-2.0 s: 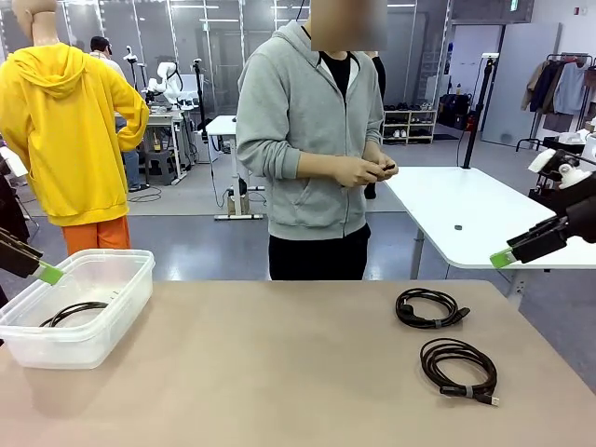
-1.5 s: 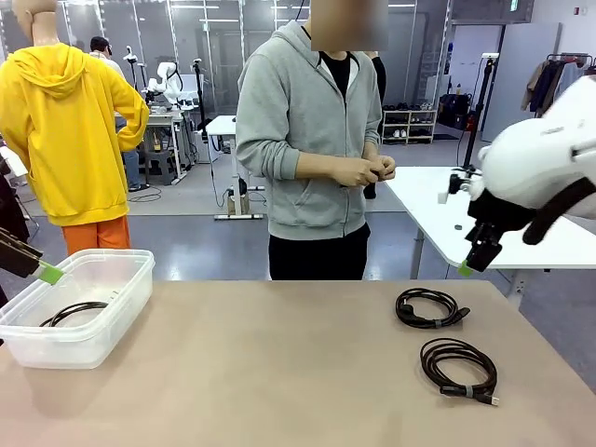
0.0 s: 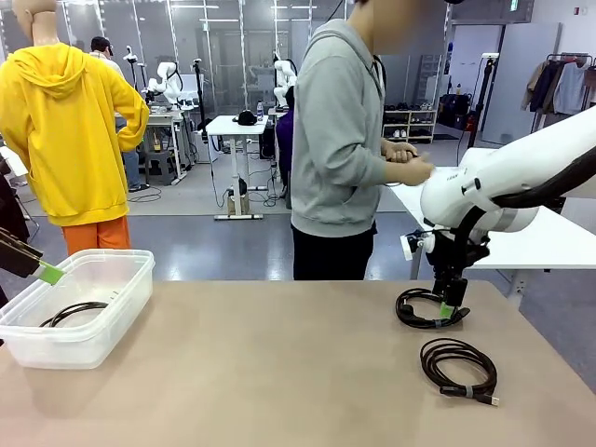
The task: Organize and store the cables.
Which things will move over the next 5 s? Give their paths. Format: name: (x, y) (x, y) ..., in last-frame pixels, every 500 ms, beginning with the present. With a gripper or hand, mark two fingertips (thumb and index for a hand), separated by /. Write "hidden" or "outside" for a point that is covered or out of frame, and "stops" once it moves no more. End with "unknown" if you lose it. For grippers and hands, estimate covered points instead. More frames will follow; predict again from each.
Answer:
coiled black power cord: (430, 308) (430, 308) (430, 308) (430, 308) (432, 308) (433, 283) (424, 258) (389, 266) (340, 292) (303, 322) (302, 326)
coiled black USB cable: (408, 158) (419, 167) (429, 175) (435, 183) (384, 175) (345, 177) (313, 177) (285, 174) (276, 176) (287, 181) (287, 182)
hand on the left: (426, 160)/(433, 168) (439, 188)/(445, 197) (451, 215)/(457, 225) (434, 167)/(441, 171) (381, 156)/(380, 165) (346, 158)/(346, 166) (309, 163)/(311, 170) (275, 164)/(279, 171) (269, 161)/(271, 169) (283, 163)/(284, 170) (281, 163)/(282, 170)
hand on the right: (413, 150)/(409, 157) (422, 153)/(421, 161) (431, 156)/(433, 165) (441, 159)/(442, 169) (390, 149)/(385, 160) (350, 149)/(346, 159) (316, 149)/(313, 160) (286, 148)/(286, 160) (278, 150)/(277, 161) (292, 154)/(292, 166) (290, 154)/(291, 166)
robot's right gripper: (437, 296)/(443, 317) (434, 308)/(441, 328) (437, 313)/(442, 333) (438, 328)/(438, 330) (435, 323)/(437, 329) (434, 307)/(434, 311) (431, 264)/(431, 268) (387, 280)/(385, 284) (330, 306)/(328, 311) (300, 335)/(297, 341) (301, 324)/(290, 345)

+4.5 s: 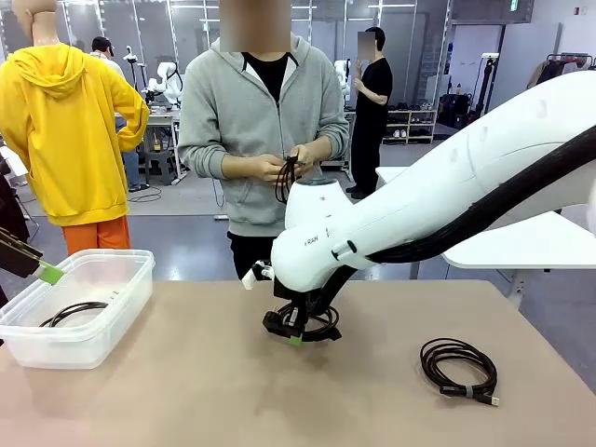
hand on the left: (283, 163)/(284, 170) (281, 163)/(282, 170) (280, 163)/(281, 170) (278, 163)/(279, 169) (278, 162)/(278, 169) (277, 161)/(277, 169) (277, 158)/(278, 164) (277, 155)/(281, 157) (278, 152)/(283, 150) (277, 153)/(288, 150) (280, 153)/(292, 151)
robot's left gripper: (56, 280)/(38, 260) (56, 280)/(39, 260) (57, 281)/(40, 260) (119, 287)/(109, 259) (212, 286)/(204, 256) (261, 299)/(258, 268) (286, 322)/(285, 291) (288, 322)/(288, 291) (289, 339)/(290, 308) (294, 349)/(297, 320) (303, 359)/(305, 331)
robot's right gripper: (300, 335)/(297, 341) (301, 324)/(290, 345) (312, 311)/(300, 333) (360, 274)/(350, 296) (457, 252)/(449, 273) (529, 256)/(522, 275) (559, 265)/(556, 284) stops

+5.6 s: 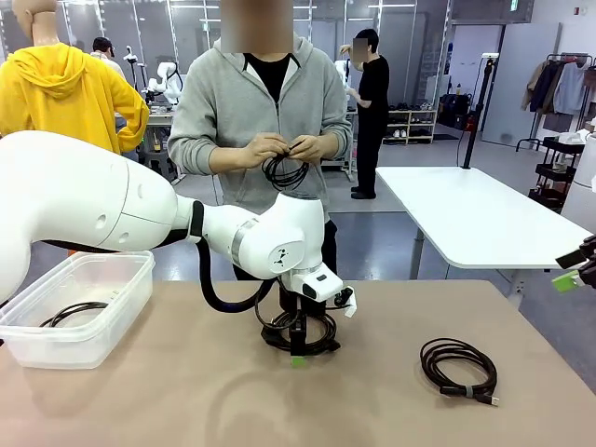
coiled black power cord: (301, 332) (299, 331) (297, 329) (298, 317) (301, 298) (298, 289) (285, 276) (224, 251) (132, 263) (81, 265) (65, 280)
coiled black USB cable: (286, 170) (289, 172) (293, 173) (296, 174) (299, 177) (317, 203) (341, 232) (369, 259) (361, 305) (347, 333) (345, 339)
hand on the left: (282, 149)/(289, 148) (284, 152)/(290, 153) (287, 154)/(291, 158) (290, 156)/(293, 161) (293, 158)/(296, 163) (293, 183)/(296, 190) (302, 213)/(303, 223) (325, 241)/(321, 250) (272, 244)/(268, 251) (289, 249)/(284, 258) (284, 264)/(279, 273)
hand on the right: (292, 144)/(290, 155) (292, 145)/(290, 156) (293, 145)/(291, 157) (296, 147)/(294, 158) (302, 149)/(298, 160) (316, 178)/(317, 188) (338, 211)/(344, 221) (372, 243)/(379, 251) (364, 277)/(372, 286) (363, 272)/(355, 278) (370, 263)/(364, 270)
robot's left gripper: (296, 364)/(297, 337) (295, 358)/(295, 351) (295, 354)/(296, 348) (293, 335)/(293, 330) (297, 311)/(297, 305) (296, 311)/(296, 305) (289, 298)/(290, 292) (221, 269)/(224, 263) (123, 286)/(126, 279) (68, 291)/(71, 284) (50, 307)/(53, 300)

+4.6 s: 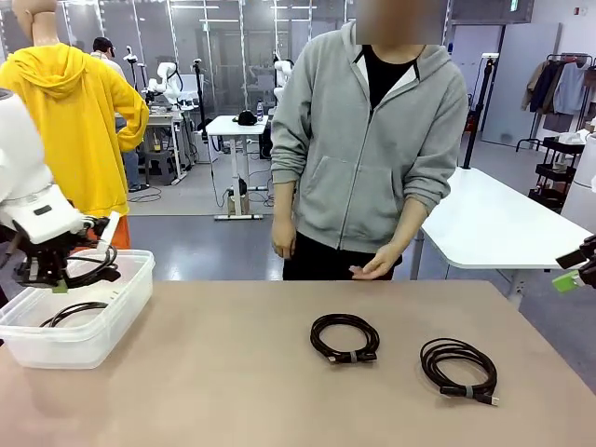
coiled black power cord: (71, 265) (64, 284) (59, 300) (64, 309) (69, 318) stops
hand on the left: (292, 250)/(288, 259) (282, 268)/(277, 277) (273, 280)/(268, 289) (272, 271)/(268, 279) (272, 261)/(268, 269) (271, 257)/(267, 265) (269, 257)/(265, 265) (242, 262)/(239, 271) (212, 267)/(210, 277) (206, 272)/(202, 281) (222, 273)/(218, 281)
hand on the right: (363, 271)/(352, 277) (371, 261)/(367, 268) (377, 254)/(378, 263) (374, 261)/(376, 270) (370, 268)/(373, 277) (371, 270)/(373, 279) (375, 268)/(377, 278) (343, 269)/(345, 278) (309, 270)/(312, 278) (308, 269)/(311, 277) (318, 272)/(321, 281)
robot's left gripper: (60, 291)/(63, 284) (50, 314)/(53, 307) (46, 323)/(52, 309) (48, 325)/(60, 292) (54, 320)/(64, 286) (55, 323)/(65, 289) (55, 323)/(65, 289) (55, 323)/(65, 289) (55, 323)/(65, 289) (60, 308)/(70, 276) (67, 297)/(77, 264)

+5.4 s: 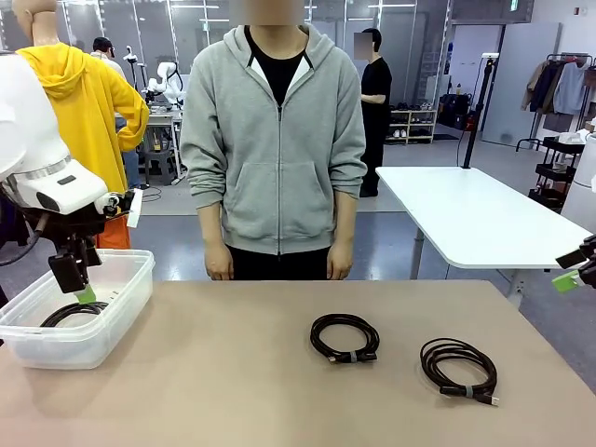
robot's left gripper: (86, 301)/(94, 266) (86, 302)/(94, 268) (86, 302)/(94, 267) (86, 302)/(95, 267) (86, 301)/(95, 266) (72, 277)/(80, 243) (15, 299)/(19, 265) (4, 287)/(4, 257) stops
robot's right gripper: (560, 265)/(557, 285) (540, 252)/(545, 277) (429, 253)/(448, 280) (388, 290)/(409, 318) (388, 286)/(409, 314) (371, 304)/(388, 330) (368, 317)/(379, 340) (358, 334)/(370, 358) (353, 347)/(361, 371) (354, 355)/(359, 372) (350, 361)/(351, 366)

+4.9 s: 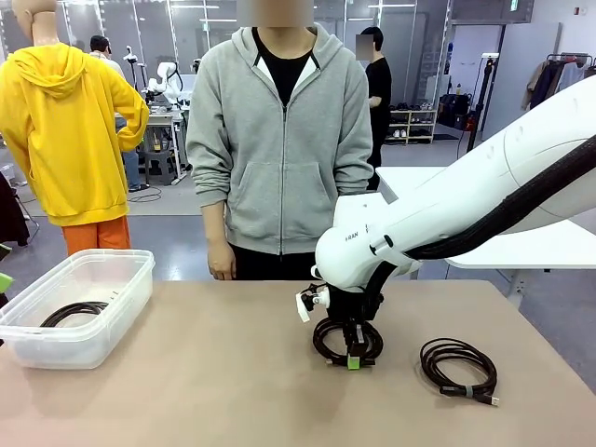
coiled black USB cable: (347, 342) (322, 309) (284, 303) (249, 332) (244, 350) stops
robot's left gripper: (5, 288)/(5, 257) (5, 288)/(5, 257) (5, 288)/(5, 257) (5, 288)/(5, 258) (5, 288)/(5, 258) (21, 290)/(22, 258) (128, 309)/(125, 274) (195, 317)/(192, 281) (219, 337)/(221, 300) (230, 344)/(231, 309) (231, 340)/(232, 305)
robot's right gripper: (352, 361)/(353, 367) (334, 328)/(335, 332) (276, 320)/(276, 324) (243, 355)/(243, 359) (243, 348)/(242, 367) (255, 316)/(253, 337) (329, 267)/(321, 292) (441, 263)/(429, 287) (501, 252)/(490, 278) (518, 256)/(519, 291) (514, 254)/(516, 290)

